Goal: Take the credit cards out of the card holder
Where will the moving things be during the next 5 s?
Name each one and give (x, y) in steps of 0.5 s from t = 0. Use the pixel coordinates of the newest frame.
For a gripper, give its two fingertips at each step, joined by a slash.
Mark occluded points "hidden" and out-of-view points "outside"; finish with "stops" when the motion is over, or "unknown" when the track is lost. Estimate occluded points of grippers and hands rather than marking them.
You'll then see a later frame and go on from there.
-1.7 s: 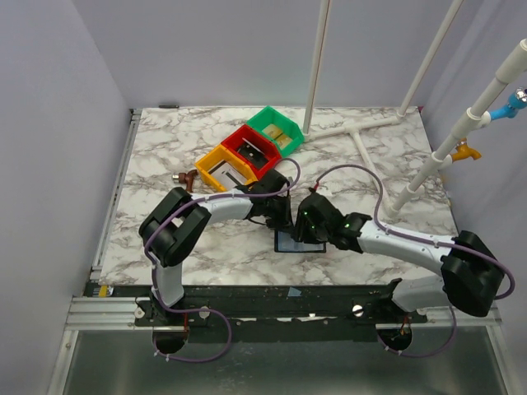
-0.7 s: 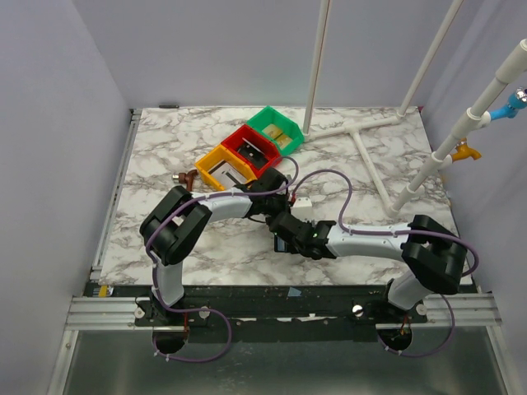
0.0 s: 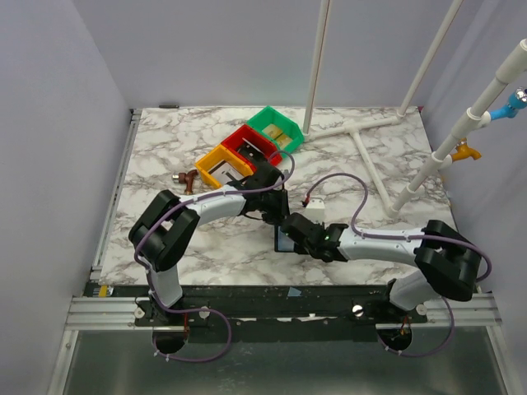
robot's left gripper: (291, 226)/(293, 226) (292, 227)/(293, 227) (302, 230)/(303, 230) (313, 232)/(314, 232) (317, 235)/(317, 235) (305, 223)/(305, 223) (291, 231)/(292, 231) stops
robot's right gripper: (297, 242)/(300, 242) (304, 242)/(306, 242) (302, 239)/(310, 240) (312, 227)/(323, 230) (315, 231)/(322, 233) (309, 231)/(314, 233) (303, 232)/(308, 235) (302, 230)/(307, 232) (303, 232)/(307, 234) (302, 232)/(306, 234) (306, 235)/(308, 237)

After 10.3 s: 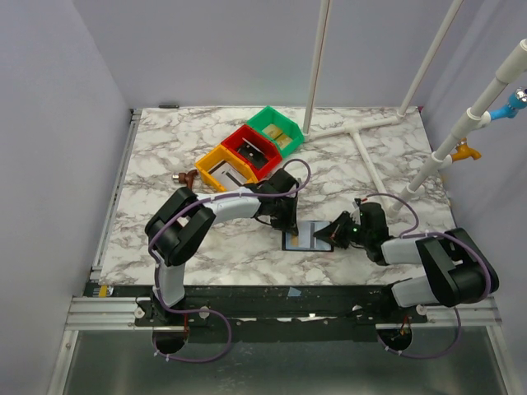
grey card with dark stripe: (306, 235) (313, 235) (319, 232) (321, 224) (316, 212) (309, 203) (302, 195) (293, 189) (270, 186) (232, 172) (227, 176)
robot's left gripper: (296, 233)/(296, 233) (294, 230)/(294, 230) (294, 230)/(294, 230) (291, 230)/(291, 230) (275, 211)/(294, 208) (284, 208)/(295, 202) (292, 199)/(297, 194) (295, 196)/(295, 196) (271, 190)/(271, 190) (233, 167)/(233, 167) (230, 164)/(230, 164)
robot's right gripper: (316, 234)/(316, 234) (321, 234)/(321, 234) (330, 232)/(330, 232) (331, 220)/(331, 220) (326, 209)/(326, 209) (314, 196)/(314, 196) (305, 190)/(305, 190) (303, 187)/(305, 195) (308, 186)/(321, 199) (311, 192)/(326, 205) (312, 194)/(328, 206)

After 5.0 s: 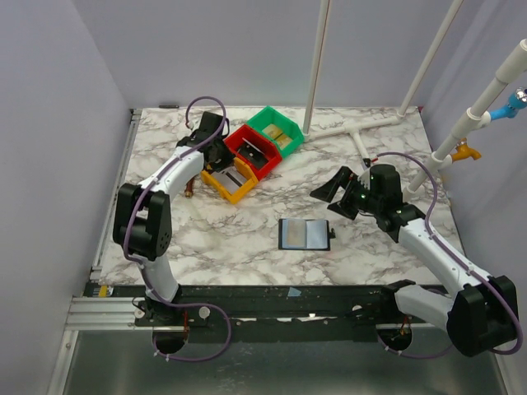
robot's left gripper: (231, 164)/(231, 164) (223, 172)/(239, 159) (218, 164)/(240, 149) (227, 174)/(250, 161) (254, 204)/(278, 198) (248, 218)/(273, 213) (247, 217)/(272, 213) (247, 216)/(271, 212) (247, 216)/(271, 212) (249, 216)/(272, 212) (278, 219)/(288, 218)
robot's right gripper: (312, 194)/(328, 206) (312, 194)/(328, 206) (312, 194)/(328, 207) (312, 195)/(328, 207) (299, 207)/(318, 216) (288, 225)/(308, 230) (292, 229)/(292, 229) (291, 232)/(291, 232) (295, 234)/(295, 234) (307, 234)/(307, 234) (311, 235)/(311, 235)

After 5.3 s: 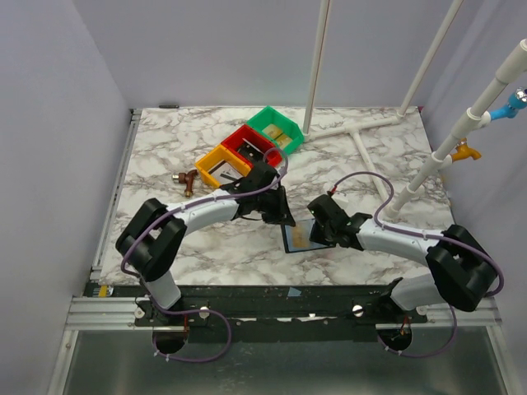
robot's left gripper: (294, 223)/(295, 223) (300, 229)/(300, 229) (301, 231)/(301, 231) (301, 230)/(301, 230) (301, 231)/(301, 231) (301, 231)/(301, 231) (303, 230)/(303, 230) (305, 230)/(305, 230) (309, 225)/(309, 225) (313, 227)/(313, 227) (325, 228)/(325, 228)
robot's right gripper: (312, 236)/(312, 236) (313, 236)/(313, 236) (310, 234)/(310, 234) (301, 240)/(301, 240) (307, 237)/(307, 237) (315, 236)/(315, 236) (318, 236)/(318, 236) (321, 237)/(321, 237) (321, 237)/(321, 237) (319, 223)/(319, 223) (325, 218)/(325, 218)

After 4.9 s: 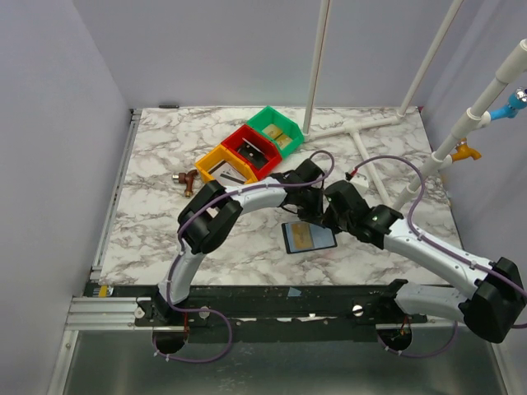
robot's left gripper: (325, 226)/(325, 226) (324, 227)/(324, 227) (304, 219)/(304, 219) (293, 233)/(293, 233) (294, 233)/(294, 233) (296, 231)/(296, 231) stops
robot's right gripper: (323, 217)/(323, 217) (326, 223)/(327, 223) (313, 226)/(316, 227) (307, 228)/(312, 230) (309, 230)/(314, 232) (310, 231)/(315, 234) (311, 232)/(315, 234) (313, 232)/(316, 234) stops

